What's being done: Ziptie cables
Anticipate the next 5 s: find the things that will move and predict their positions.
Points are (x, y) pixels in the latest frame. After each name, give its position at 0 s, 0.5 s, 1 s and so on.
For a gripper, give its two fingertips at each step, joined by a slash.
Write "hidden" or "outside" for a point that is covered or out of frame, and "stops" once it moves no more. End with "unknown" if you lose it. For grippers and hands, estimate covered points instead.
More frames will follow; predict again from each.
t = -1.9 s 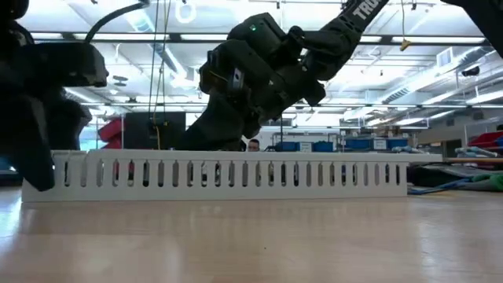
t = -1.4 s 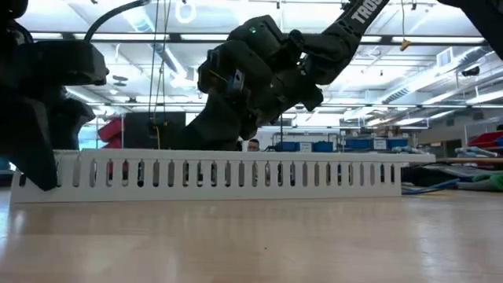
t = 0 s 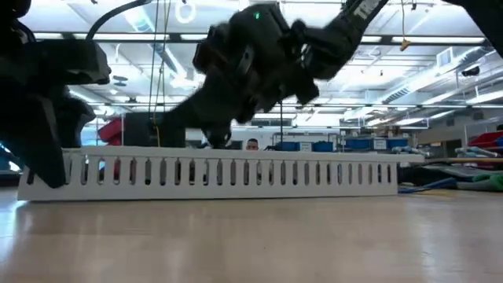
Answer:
white cable duct cover: (242, 154) (223, 155) (213, 155) (217, 154) (215, 154) (213, 154) stops
left gripper: (59, 186)/(74, 178) (53, 188)/(69, 179) (52, 188)/(68, 179) (59, 187)/(74, 178) (57, 187)/(72, 178) (54, 188)/(70, 179) (49, 189)/(66, 179) stops
right gripper: (155, 122)/(162, 125) (149, 134)/(157, 136) (144, 142)/(151, 144) (151, 140)/(158, 142) (156, 141)/(163, 143) (154, 141)/(161, 143) (148, 143)/(155, 145) (151, 143)/(158, 145) (168, 143)/(175, 145) (186, 142)/(193, 145) (181, 145)/(188, 147)

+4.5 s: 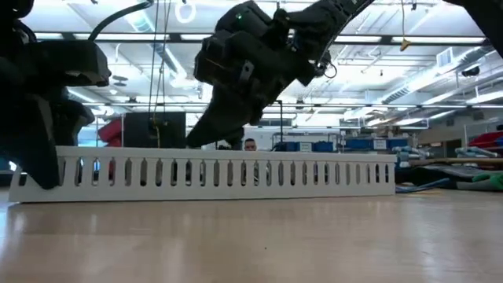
white slotted cable duct: (207, 175) (205, 175) (203, 175) (203, 175) (205, 175) (207, 175) (206, 175) (205, 175) (204, 175) (205, 175) (217, 176)
left gripper: (52, 188)/(68, 178) (50, 188)/(67, 179) (47, 189)/(65, 179) (48, 188)/(66, 179) (52, 188)/(68, 178) (54, 188)/(70, 178) (53, 188)/(69, 178) (51, 188)/(68, 178) (49, 188)/(66, 178) (40, 162)/(72, 155) (94, 88)/(124, 90)
right gripper: (186, 142)/(193, 145) (181, 145)/(188, 147) (176, 148)/(183, 149) (170, 147)/(178, 148) (163, 143)/(170, 145) (167, 144)/(174, 146) (171, 146)/(178, 148) (174, 148)/(182, 149) (183, 135)/(190, 137) (192, 111)/(198, 113) (226, 62)/(231, 64)

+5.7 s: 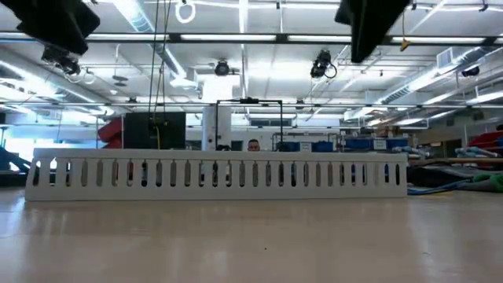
white slotted cable duct: (219, 176) (219, 176) (226, 176) (233, 175) (239, 175) stops
white cable duct cover: (221, 155) (221, 155) (228, 156) (235, 158) (240, 159) stops
left gripper: (82, 53)/(96, 26) (52, 135)/(60, 112) (95, 138)/(101, 122) (138, 141)/(143, 133) (193, 112)/(190, 112) (211, 50)/(207, 51) (160, 20)/(156, 22) (149, 51)/(145, 52) (143, 75)/(139, 76) (144, 83)/(140, 85) (144, 83)/(140, 85)
right gripper: (354, 62)/(359, 61) (339, 165)/(343, 164) (324, 155)/(329, 154) (310, 144)/(315, 144) (288, 114)/(292, 114) (297, 11)/(302, 14) (352, 11)/(356, 14) (357, 31)/(360, 34) (360, 51)/(364, 54) (365, 70)/(368, 72) (374, 78)/(378, 80)

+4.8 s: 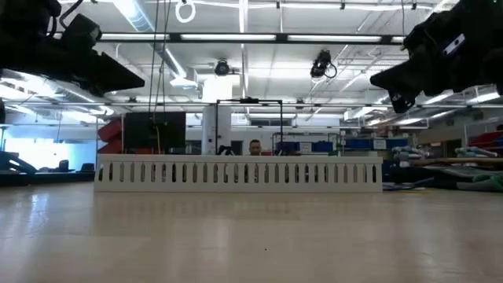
right gripper: (370, 79)/(374, 82) (381, 75)/(385, 77) (387, 83)/(391, 85) stops

